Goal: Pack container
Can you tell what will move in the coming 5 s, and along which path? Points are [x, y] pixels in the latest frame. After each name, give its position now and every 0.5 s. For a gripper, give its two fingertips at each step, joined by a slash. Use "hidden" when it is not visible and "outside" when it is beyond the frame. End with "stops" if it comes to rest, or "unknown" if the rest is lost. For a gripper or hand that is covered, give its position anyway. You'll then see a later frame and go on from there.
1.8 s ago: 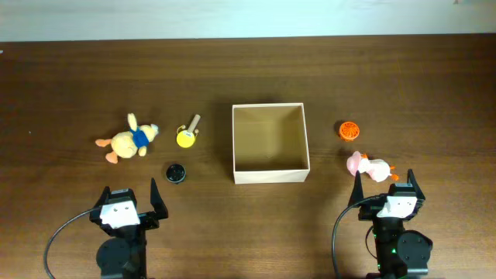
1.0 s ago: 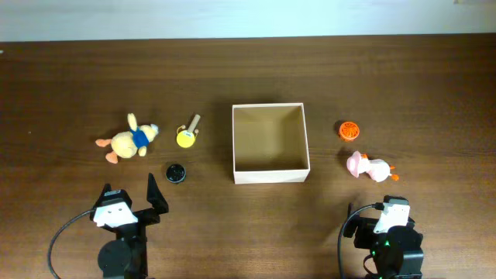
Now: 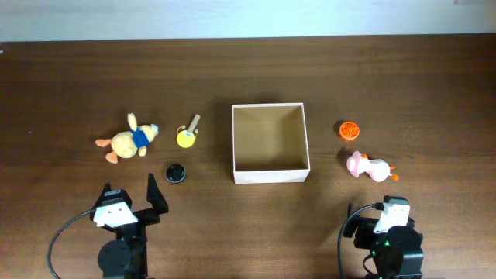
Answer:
robot's right gripper: [351, 205]/[389, 210] [351, 200]/[390, 204] [339, 183]/[377, 177] [341, 157]/[381, 151] [333, 117]/[371, 111] [352, 115]/[387, 116] [342, 116]/[372, 116] [337, 127]/[364, 128] [337, 128]/[363, 129] [338, 131]/[358, 132] [343, 132]/[356, 132]

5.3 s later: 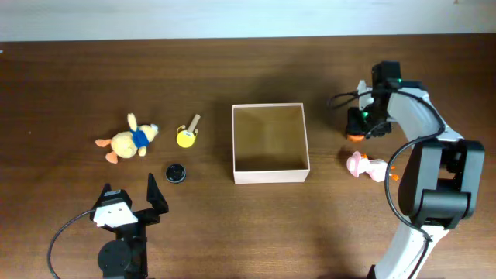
orange lattice disc: [355, 132] [364, 94] hidden [294, 122] hidden hidden [286, 127] stops
robot's right gripper: [348, 131]/[361, 131] [338, 83]/[352, 82] [280, 101]/[293, 95] [282, 123]/[295, 117] [280, 119]/[292, 113] [280, 120]/[291, 115] [276, 122]/[294, 113] [267, 131]/[285, 122] [264, 101]/[286, 89] [350, 107]/[381, 106] [353, 141]/[384, 141]

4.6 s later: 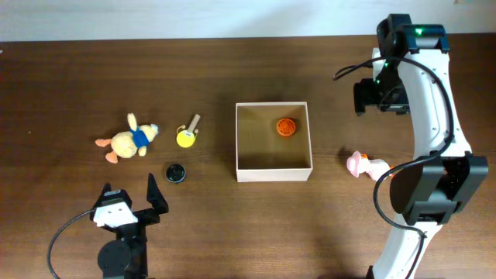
pink and white toy duck: [371, 167] [372, 170] [372, 172] [375, 167] [379, 161] [358, 148] [326, 130] [295, 115] [286, 137] [277, 158] [283, 160]
robot's right gripper: [358, 114]/[390, 114] [351, 153]/[381, 153] [348, 174]/[376, 175] [355, 159]/[381, 159] [372, 155]/[372, 155] [382, 111]/[383, 111] [349, 78]/[349, 78] [285, 113]/[285, 113] [277, 147]/[278, 147] [270, 159]/[270, 159] [271, 162]/[280, 157]

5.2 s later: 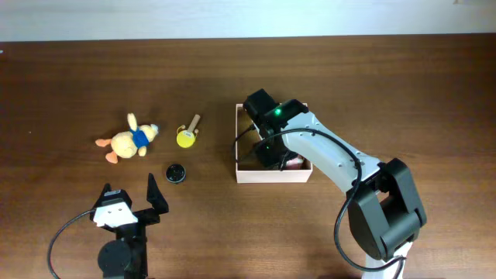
pink and white toy duck: [284, 160] [281, 163] [276, 165] stops
robot's left gripper: [110, 186]/[149, 175] [110, 186]/[149, 175] [110, 186]/[149, 175] [110, 186]/[149, 175] [110, 186]/[149, 175] [112, 175]/[151, 165] [129, 120]/[167, 112] [146, 162]/[181, 151] [150, 156]/[184, 147] [158, 172]/[192, 170] [157, 177]/[190, 175]
robot's right gripper: [271, 162]/[281, 157] [264, 165]/[286, 152] [251, 135]/[278, 120] [344, 74]/[385, 75] [388, 78]/[428, 88] stops

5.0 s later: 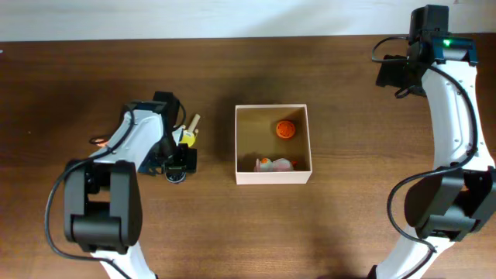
robot's left gripper: [157, 177]/[190, 175] [161, 179]/[187, 177] [163, 179]/[188, 175] [164, 176]/[188, 171] [168, 177]/[185, 173] [168, 170]/[185, 165] [163, 100]/[181, 95] [233, 71]/[253, 72] [254, 116]/[272, 120] [257, 122]/[274, 126] [258, 122]/[275, 127]

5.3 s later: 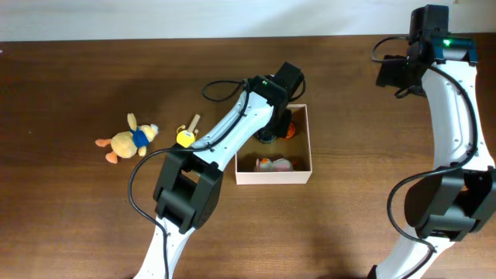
robot's left gripper: [256, 123]/[279, 129] [254, 120]/[280, 127] [211, 82]/[241, 87] [168, 96]/[196, 99] [179, 116]/[205, 120] [182, 118]/[207, 123] [186, 126]/[206, 130] [192, 125]/[201, 126] [193, 124]/[199, 125] [192, 111]/[199, 112] [194, 115]/[200, 116]

